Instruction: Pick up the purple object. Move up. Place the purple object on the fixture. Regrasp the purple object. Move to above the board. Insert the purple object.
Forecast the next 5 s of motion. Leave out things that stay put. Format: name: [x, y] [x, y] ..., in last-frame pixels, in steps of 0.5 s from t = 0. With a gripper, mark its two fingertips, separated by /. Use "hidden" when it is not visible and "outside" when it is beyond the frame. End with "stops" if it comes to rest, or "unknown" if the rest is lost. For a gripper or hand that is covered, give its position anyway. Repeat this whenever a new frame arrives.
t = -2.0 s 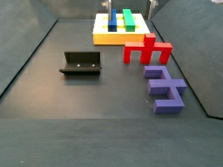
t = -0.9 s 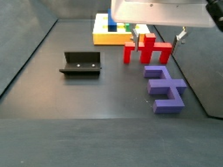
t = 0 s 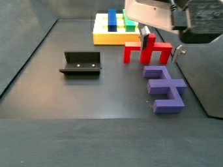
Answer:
gripper: [144, 48]/[172, 61] [151, 51]/[173, 66] [164, 58]/[180, 76] [175, 62]/[187, 82] [182, 64]/[191, 85] [181, 66]/[190, 87] [178, 70]/[188, 89] [177, 70]/[189, 90] [177, 70]/[189, 90] [177, 71]/[189, 90] [176, 74]/[188, 93]

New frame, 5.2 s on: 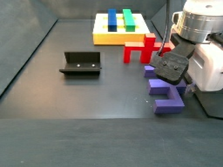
gripper: [175, 75]/[186, 94] [175, 78]/[185, 97] [175, 78]/[185, 97] [175, 79]/[186, 98] [175, 79]/[186, 98] [175, 79]/[186, 98] [175, 79]/[185, 98] [170, 78]/[180, 97] [172, 82]/[176, 90] [174, 82]/[178, 91] [174, 82]/[178, 90]

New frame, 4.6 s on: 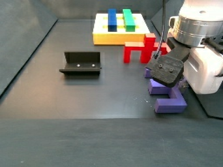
purple three-pronged block: [167, 88] [167, 84] [167, 78] [162, 66] [156, 56] [146, 54] [137, 51] [131, 50] [124, 48] [116, 46] [107, 44]
gripper: [174, 82]/[179, 91] [173, 82]/[178, 91] [178, 72]/[183, 81] [176, 67]/[181, 76] [166, 44]/[172, 53] [155, 39]/[161, 47] [143, 39]/[151, 46] [135, 39]/[145, 43] [128, 38]/[139, 40] [116, 33]/[128, 37] [105, 31]/[118, 34]

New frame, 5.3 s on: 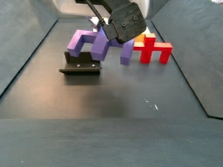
purple three-pronged block: [101, 43] [95, 39] [89, 36] [85, 36] [84, 40] [85, 46] [86, 51] [85, 53] [82, 53] [82, 56] [82, 56]
gripper: [99, 32]/[112, 34] [87, 31]/[100, 31] [83, 26]/[95, 26] [78, 24]/[90, 23] [72, 31]/[84, 31] [75, 35]/[86, 35] [78, 39]/[90, 39] [77, 40]/[88, 40] [74, 40]/[86, 40] [67, 40]/[92, 40] [65, 31]/[91, 32]

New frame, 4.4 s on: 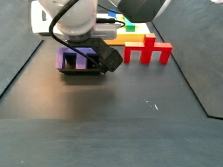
gripper: [68, 40]/[93, 40] [65, 35]/[91, 35] [63, 24]/[89, 25] [63, 27]/[89, 28] [63, 28]/[89, 30] [64, 26]/[90, 28] [69, 35]/[93, 37] [71, 39]/[95, 40] [68, 42]/[93, 43] [69, 47]/[94, 47] [70, 47]/[95, 48]

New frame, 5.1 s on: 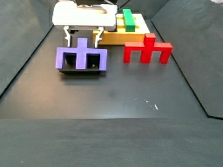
purple three-pronged block: [82, 56] [82, 55] [81, 53] [80, 53] [77, 43] [71, 7] hidden hidden hidden hidden hidden
gripper: [70, 47]/[95, 48] [77, 47]/[88, 47] [77, 44]/[88, 44] [76, 45]/[87, 45] [72, 35]/[83, 35] outside outside outside outside outside outside

